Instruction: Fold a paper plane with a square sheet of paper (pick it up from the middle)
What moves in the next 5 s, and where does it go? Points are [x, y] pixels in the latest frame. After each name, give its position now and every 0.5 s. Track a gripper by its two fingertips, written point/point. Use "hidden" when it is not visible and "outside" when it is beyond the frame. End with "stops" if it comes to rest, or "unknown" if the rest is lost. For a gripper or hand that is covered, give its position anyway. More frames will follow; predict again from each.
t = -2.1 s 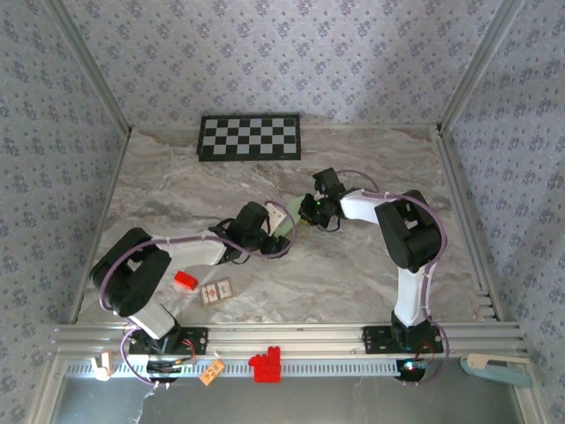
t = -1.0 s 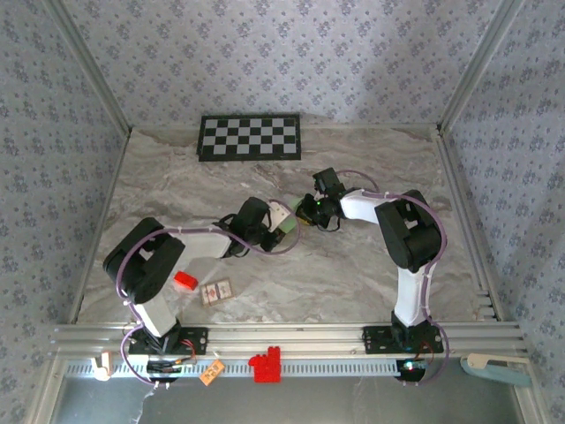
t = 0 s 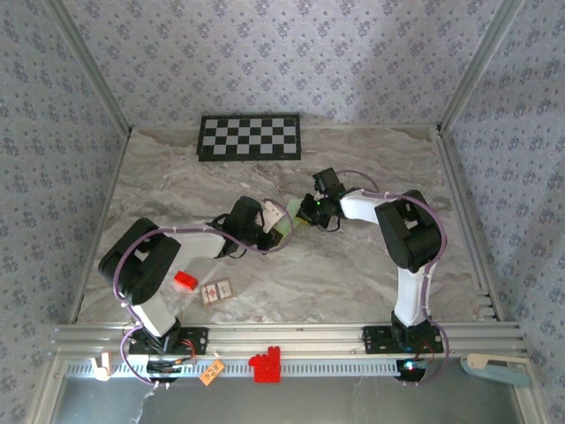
green folded paper: [290, 217] [292, 218] [301, 221] [303, 223] [305, 224] [305, 227] [305, 227] [302, 224] stops
robot's left gripper: [281, 235]/[282, 236] [282, 237]/[283, 237] [285, 237]/[285, 238] [288, 241]/[288, 241] [290, 242]/[290, 242] [293, 243]/[293, 243] [296, 247]/[296, 247] [295, 242]/[295, 242] stops
robot's right gripper: [298, 217]/[300, 219] [296, 215]/[303, 220] [322, 215]/[331, 222] [328, 215]/[338, 222] [328, 216]/[338, 224] [327, 217]/[337, 224] [326, 217]/[335, 223] [317, 217]/[324, 221] [300, 223]/[305, 225] [294, 222]/[298, 225] [302, 222]/[306, 224]

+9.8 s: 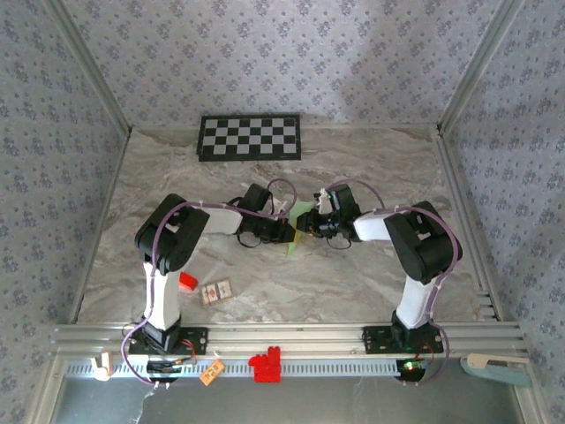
robot's left gripper: [296, 241]/[296, 241] [294, 241]/[297, 240] [285, 246]/[290, 245] [286, 247]/[292, 244] [291, 245]/[295, 244] [290, 248]/[292, 248] [288, 248]/[289, 247] [288, 248]/[289, 248] [288, 248]/[289, 248] [279, 243]/[284, 241] [291, 241]/[292, 241]

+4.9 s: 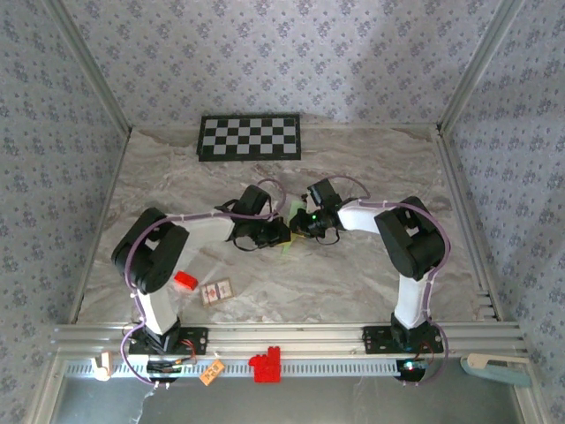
robot's left gripper: [290, 241]/[291, 240] [289, 247]/[290, 247] [285, 251]/[285, 251] [278, 252]/[278, 252] [285, 245]/[285, 245] [284, 244]/[284, 244] [284, 245]/[284, 245] [284, 245]/[284, 245] [289, 233]/[289, 233] stops
robot's right gripper: [291, 231]/[294, 232] [291, 231]/[294, 232] [290, 232]/[293, 233] [290, 233]/[292, 234] [289, 232]/[291, 233] [289, 231]/[291, 233] [297, 223]/[300, 224] [299, 222]/[301, 222] [298, 222]/[301, 223] [303, 219]/[307, 220] [298, 220]/[302, 221]

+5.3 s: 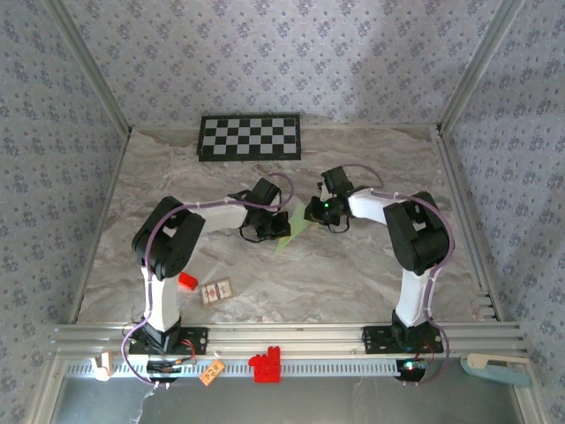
green folded paper: [298, 223] [298, 223] [298, 223] [296, 224] [296, 226] [297, 227] [298, 228] [266, 218] [267, 221] stops
robot's left gripper: [287, 237]/[288, 237] [288, 236]/[288, 236] [263, 209]/[275, 204] [206, 217]/[232, 207] [200, 219]/[227, 208] [202, 221]/[228, 210] [202, 221]/[229, 211] [200, 226]/[221, 209] [222, 229]/[236, 213] [250, 230]/[258, 223] [256, 228]/[257, 227]
robot's right gripper: [308, 218]/[311, 219] [336, 206]/[339, 208] [317, 216]/[330, 220] [288, 215]/[309, 219] [297, 223]/[313, 224] [301, 225]/[311, 227] [307, 220]/[308, 220] [272, 206]/[272, 206] [277, 217]/[279, 218] [279, 221]/[281, 222] [279, 222]/[282, 223]

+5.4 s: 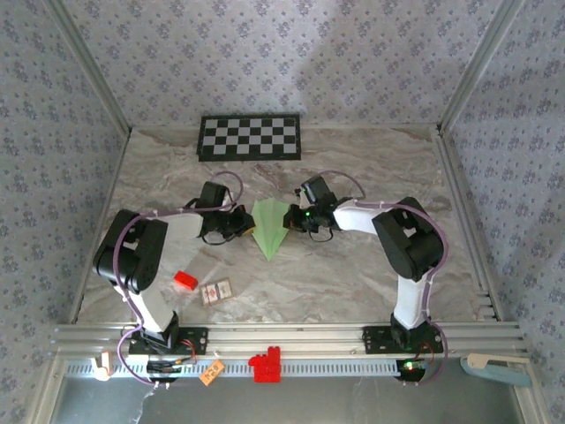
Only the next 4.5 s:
robot's left gripper: [255, 226]/[255, 226] [248, 231]/[254, 226] [256, 238]/[260, 235] [264, 237]/[267, 235] [263, 239]/[268, 236] [267, 240]/[274, 236] [269, 243]/[279, 239] [269, 243]/[279, 240] [270, 241]/[275, 240] [270, 229]/[271, 229]
robot's right gripper: [285, 224]/[285, 225] [284, 223]/[285, 223] [284, 223]/[285, 224] [284, 224]/[285, 224] [284, 224]/[285, 224] [284, 224]/[285, 224] [284, 223]/[285, 223] [283, 224]/[284, 224] [283, 224]/[284, 224] [300, 212]/[312, 216]

